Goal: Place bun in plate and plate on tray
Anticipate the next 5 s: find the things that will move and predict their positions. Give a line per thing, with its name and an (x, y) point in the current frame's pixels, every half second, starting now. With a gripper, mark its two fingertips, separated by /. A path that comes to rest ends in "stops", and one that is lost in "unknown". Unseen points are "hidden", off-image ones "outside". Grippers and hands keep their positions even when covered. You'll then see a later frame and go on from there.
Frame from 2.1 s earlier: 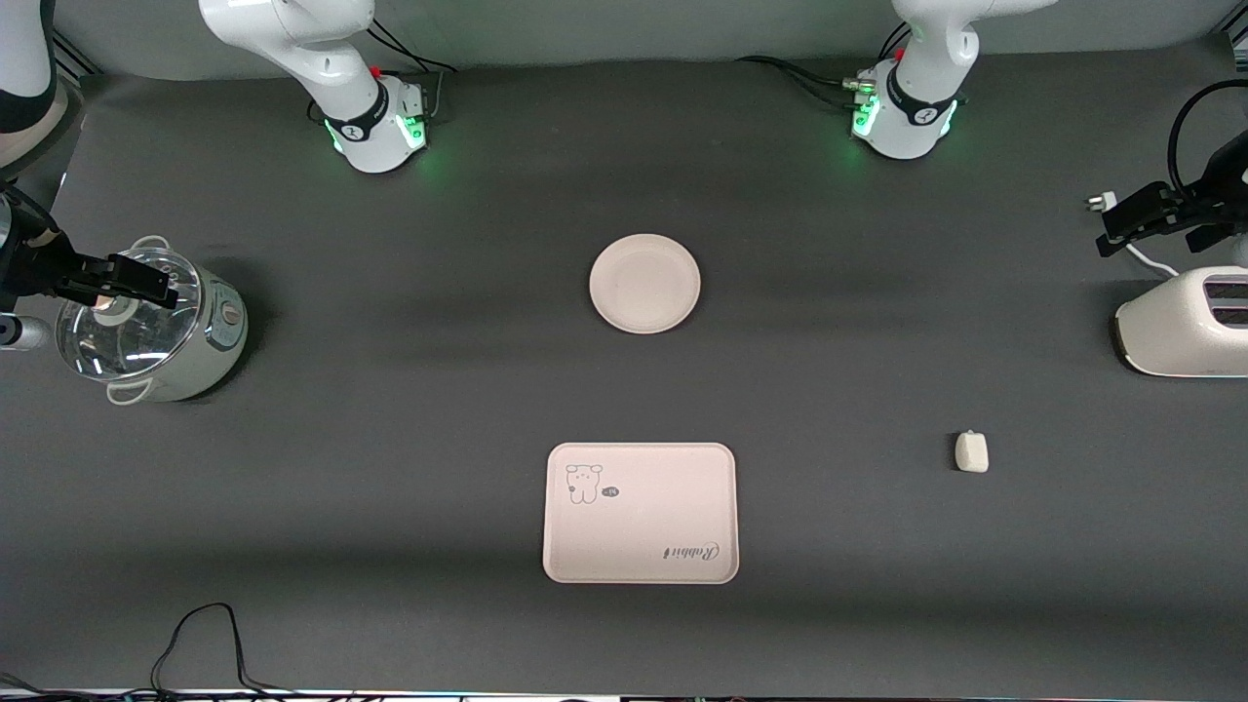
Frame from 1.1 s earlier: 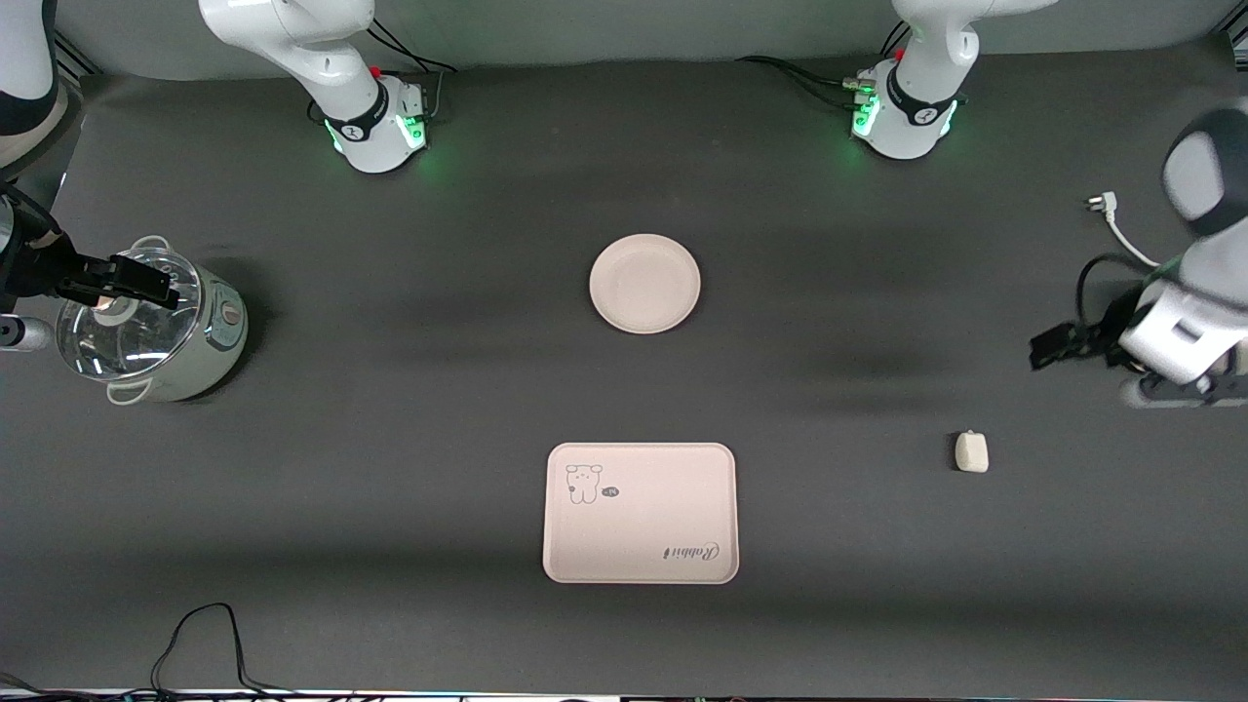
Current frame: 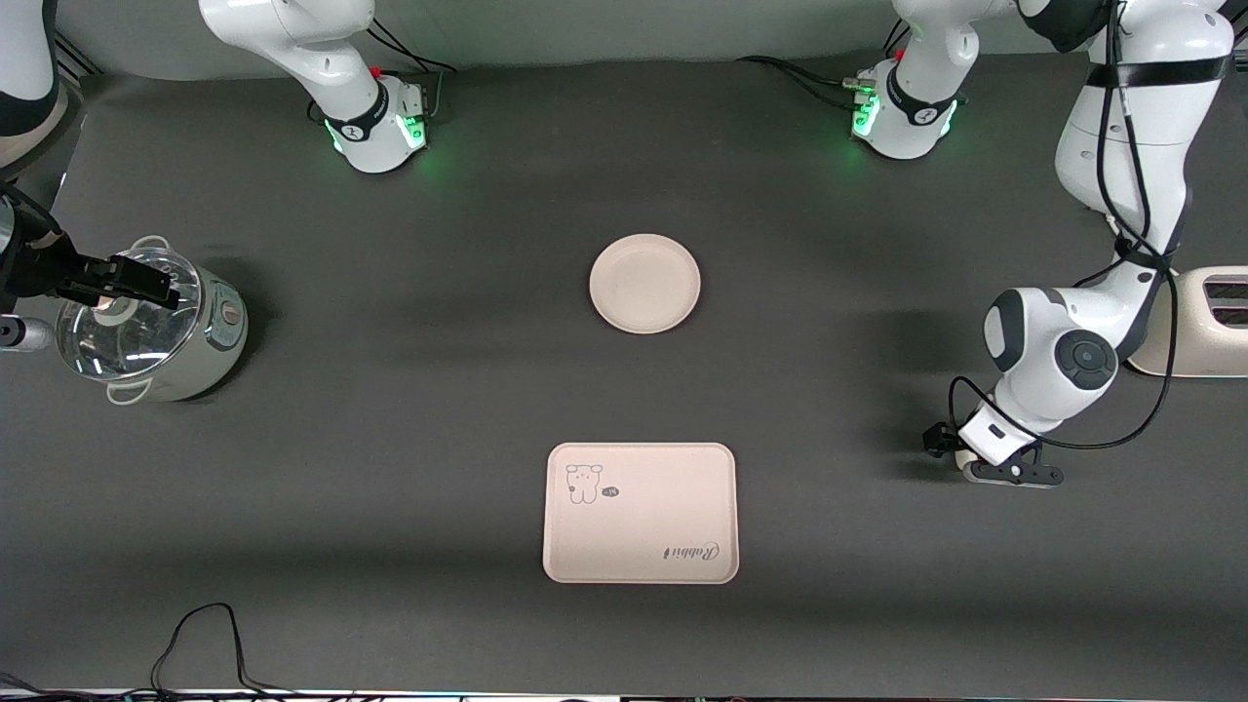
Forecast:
small white bun: (971, 452) (971, 452) (973, 447) (859, 362) hidden hidden hidden hidden hidden (655, 291) (655, 291)
robot's left gripper: (936, 455)/(983, 458) (955, 460)/(963, 461) (961, 453)/(969, 453) (854, 361)/(863, 360) (693, 279)/(701, 278) (648, 286)/(659, 284) (641, 292)/(662, 289) (627, 293)/(673, 287) (650, 307)/(699, 298) (767, 340)/(829, 321) (989, 356)/(1062, 333)
robot's right gripper: (101, 299)/(173, 302) (100, 300)/(173, 300) (100, 300)/(172, 301) (100, 300)/(172, 301) (99, 300)/(172, 301) (99, 300)/(172, 301) (99, 300)/(172, 300) (99, 300)/(172, 300) (100, 300)/(172, 300) (120, 299)/(193, 297) (210, 280)/(281, 271)

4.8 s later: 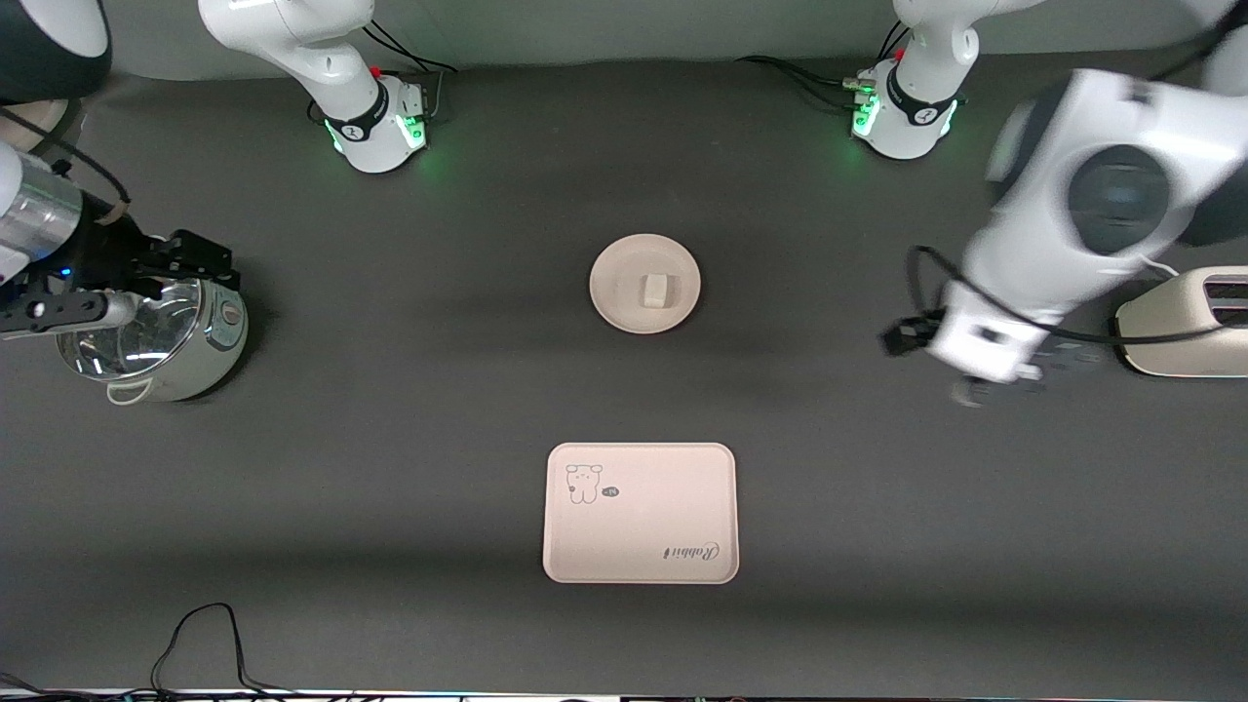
robot's left gripper: (904, 349)/(975, 327) (1072, 337)/(1152, 317) (1108, 303)/(1191, 288) (1106, 295)/(1190, 283) (1091, 304)/(1174, 294) stops
robot's right gripper: (165, 292)/(235, 283) (304, 255)/(376, 249) (462, 183)/(532, 177) (527, 156)/(592, 143) (535, 188)/(595, 176) (554, 244)/(606, 236) (566, 281)/(613, 275) (565, 292)/(611, 286) (569, 293)/(608, 288) (587, 294)/(595, 293) (592, 293)/(594, 293)

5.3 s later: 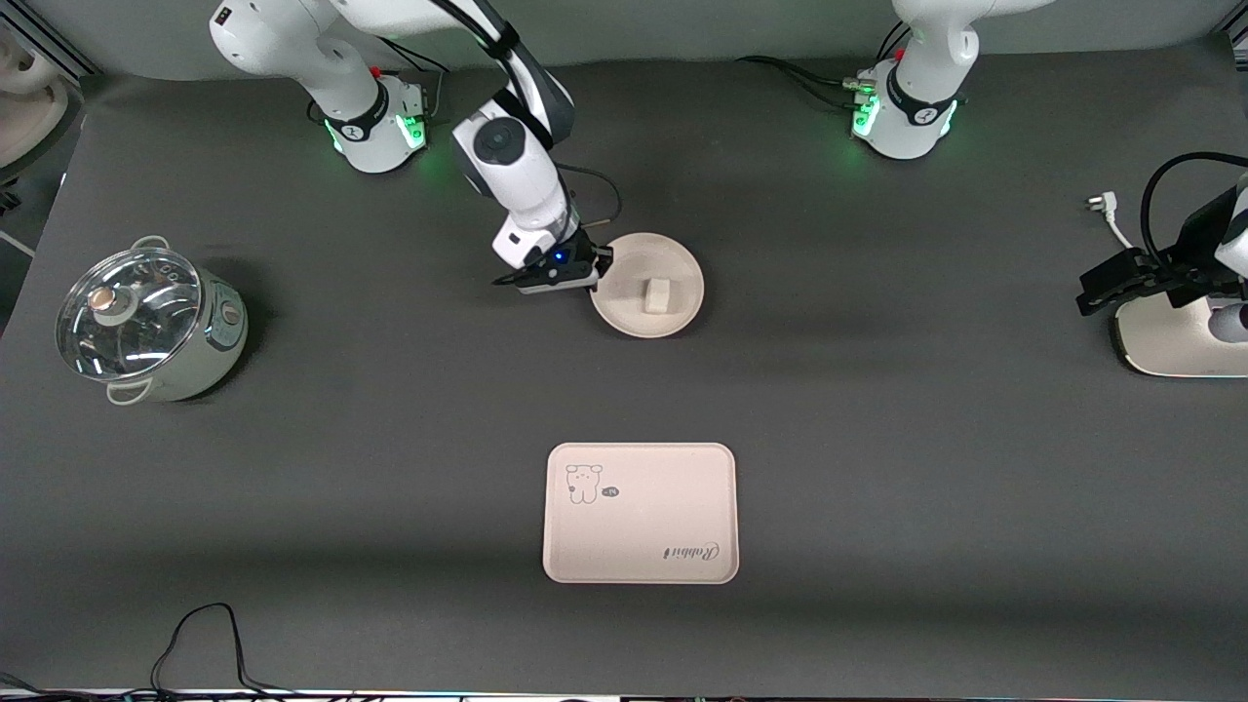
small white bun: (657, 296) (653, 274) (653, 335) (659, 436) (658, 481) (657, 526) stops
round beige plate: (647, 285) (642, 264) (642, 325) (647, 422) (647, 467) (647, 512) stops
robot's right gripper: (590, 288)/(592, 288) (578, 267)/(580, 266) (576, 324)/(578, 324) (581, 423)/(583, 423) (581, 488)/(583, 488) (583, 509)/(586, 509) (586, 506)/(588, 506) (577, 506)/(604, 510) (538, 479)/(591, 485) (376, 424)/(435, 434) (192, 328)/(260, 327)

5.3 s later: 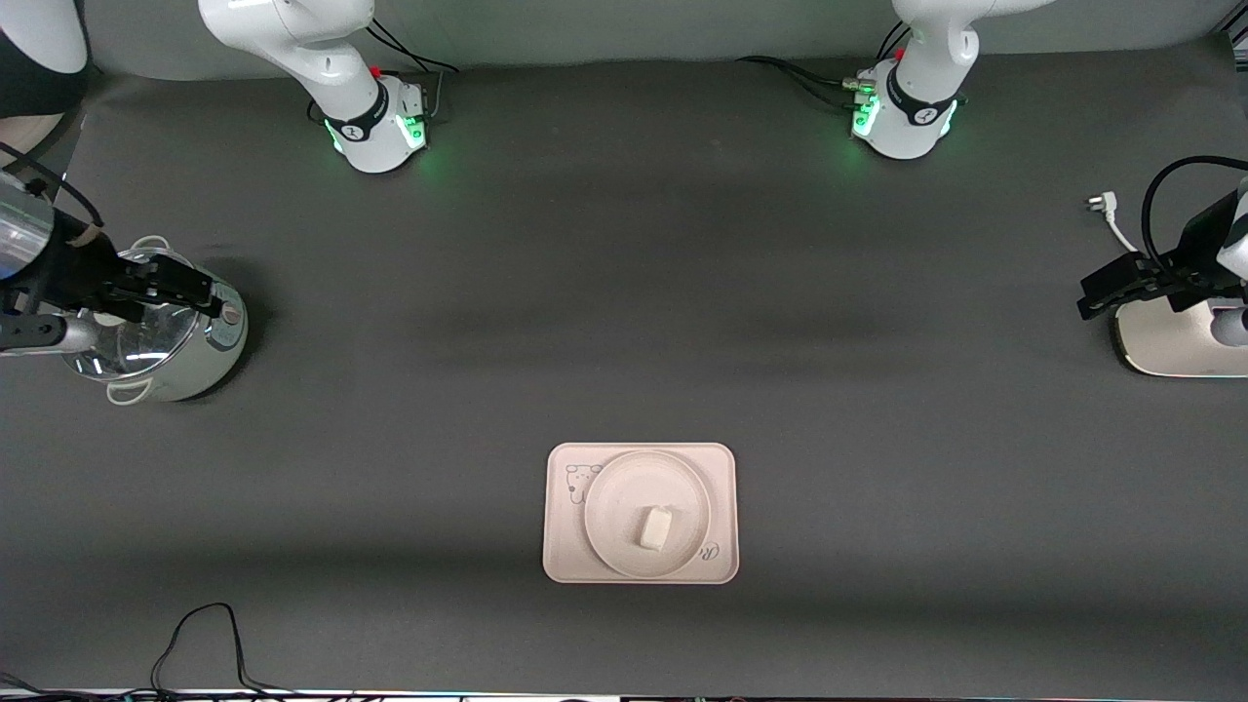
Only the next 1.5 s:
robot's right gripper: (143, 315)/(214, 310) (89, 311)/(163, 307) stops

